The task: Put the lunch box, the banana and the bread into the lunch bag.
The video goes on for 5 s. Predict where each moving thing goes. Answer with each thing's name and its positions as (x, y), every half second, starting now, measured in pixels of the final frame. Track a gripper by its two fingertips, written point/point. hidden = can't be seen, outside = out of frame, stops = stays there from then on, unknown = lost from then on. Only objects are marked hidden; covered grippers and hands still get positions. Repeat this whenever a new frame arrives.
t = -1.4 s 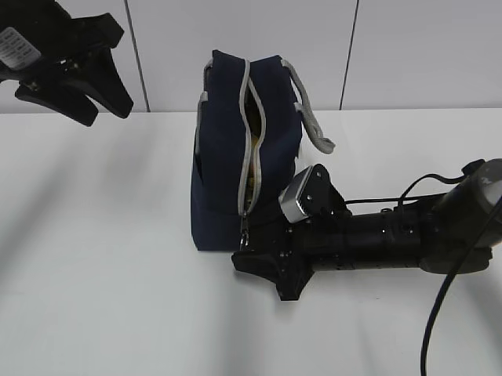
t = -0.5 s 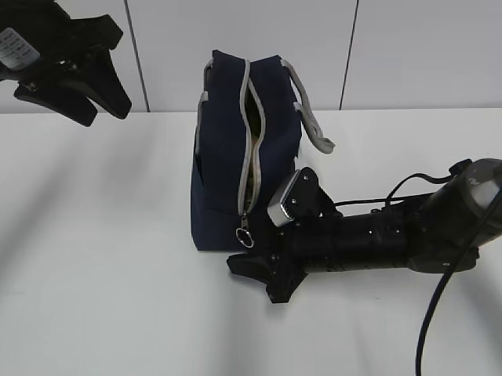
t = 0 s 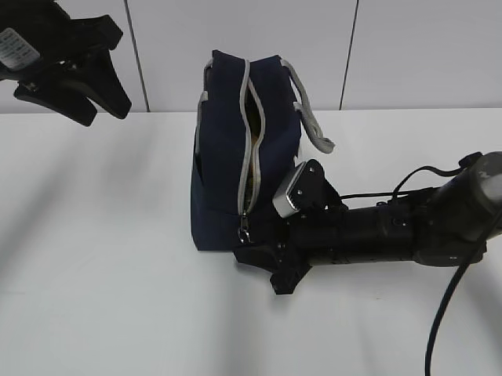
navy lunch bag: (246, 152) (246, 152) (246, 152) (246, 152) (246, 152) (246, 152) (246, 150) (245, 143) (244, 139) (244, 138) (243, 132)
robot's left gripper: (98, 118)/(127, 112) (99, 118)/(127, 112) (98, 118)/(126, 112) (98, 118)/(126, 112) (98, 118)/(126, 112) (98, 118)/(126, 112) (101, 117)/(129, 111) (107, 115)/(133, 109) (128, 126)/(153, 120) (143, 125)/(165, 120) (146, 119)/(167, 114)
robot's right gripper: (238, 255)/(246, 240) (243, 244)/(245, 241) (247, 242)/(247, 242) (254, 245)/(254, 245) (255, 249)/(255, 249) (254, 239)/(254, 239) (242, 216)/(242, 216) (248, 154)/(248, 154) (244, 105)/(244, 105) (250, 101)/(250, 101) (244, 72)/(244, 72)

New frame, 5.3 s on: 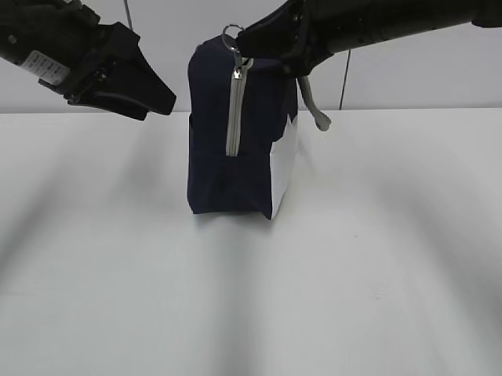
navy lunch bag: (242, 127) (242, 131) (242, 135) (242, 135) (240, 136) (238, 137) (238, 136) (232, 140) (228, 143) (226, 145) (221, 150)
robot's left gripper: (153, 112)/(173, 107) (165, 114)/(184, 111) (189, 123)/(205, 121) (200, 127)/(207, 125) (202, 130)/(202, 130) (203, 134)/(203, 134) (204, 143)/(204, 143) (195, 146)/(195, 146) (186, 152)/(186, 152) (183, 158)/(183, 158) (179, 168)/(180, 168)
robot's right gripper: (245, 43)/(245, 43) (243, 69)/(243, 69) (240, 57)/(240, 57) (239, 58)/(239, 58) (234, 56)/(234, 56) (232, 30)/(232, 30) (238, 17)/(238, 17) (228, 7)/(228, 7) outside (236, 8)/(236, 8) (230, 20)/(230, 20)

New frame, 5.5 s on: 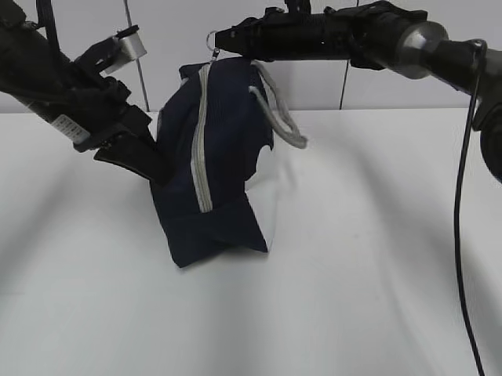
navy lunch bag: (214, 161) (211, 164) (213, 166) (213, 172) (215, 172) (217, 173) stops
robot's left gripper: (171, 180)/(171, 180) (160, 189)/(160, 189) (156, 183)/(168, 182) (110, 85)/(136, 78) (151, 73)/(172, 59) (172, 85)/(188, 69) (188, 86)/(200, 75) (189, 89)/(204, 74) (191, 87)/(208, 70) (196, 89)/(205, 80) (203, 87)/(204, 86)
robot's right gripper: (230, 40)/(230, 40) (233, 45)/(233, 45) (232, 49)/(232, 49) (231, 54)/(231, 54) stops

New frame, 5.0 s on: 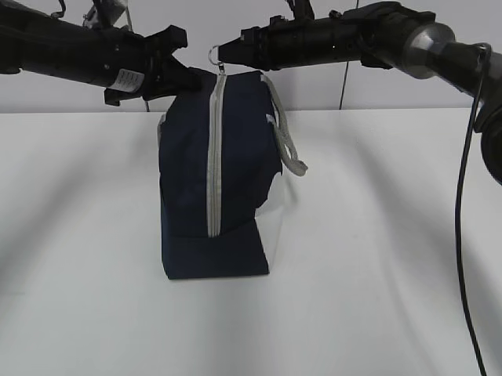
robot's left gripper: (202, 86)/(204, 85) (209, 81)/(210, 80) (210, 80)/(211, 79) (209, 81)/(211, 80) (210, 81)/(211, 80) (202, 82)/(216, 73) (135, 68)/(158, 56) (51, 70)/(80, 60) outside/(9, 134) outside outside
robot's right gripper: (231, 54)/(231, 54) (236, 56)/(236, 56) (239, 58)/(239, 58) (246, 87)/(246, 87) (246, 92)/(246, 92) (246, 67)/(261, 74) (264, 22)/(286, 26) (281, 17)/(313, 11) (326, 151)/(360, 127) (376, 251)/(409, 226) (456, 304)/(493, 253)

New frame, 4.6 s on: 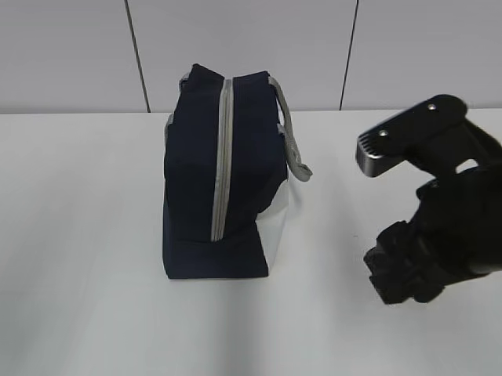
robot's right gripper: (373, 262)/(405, 236) outside outside stops

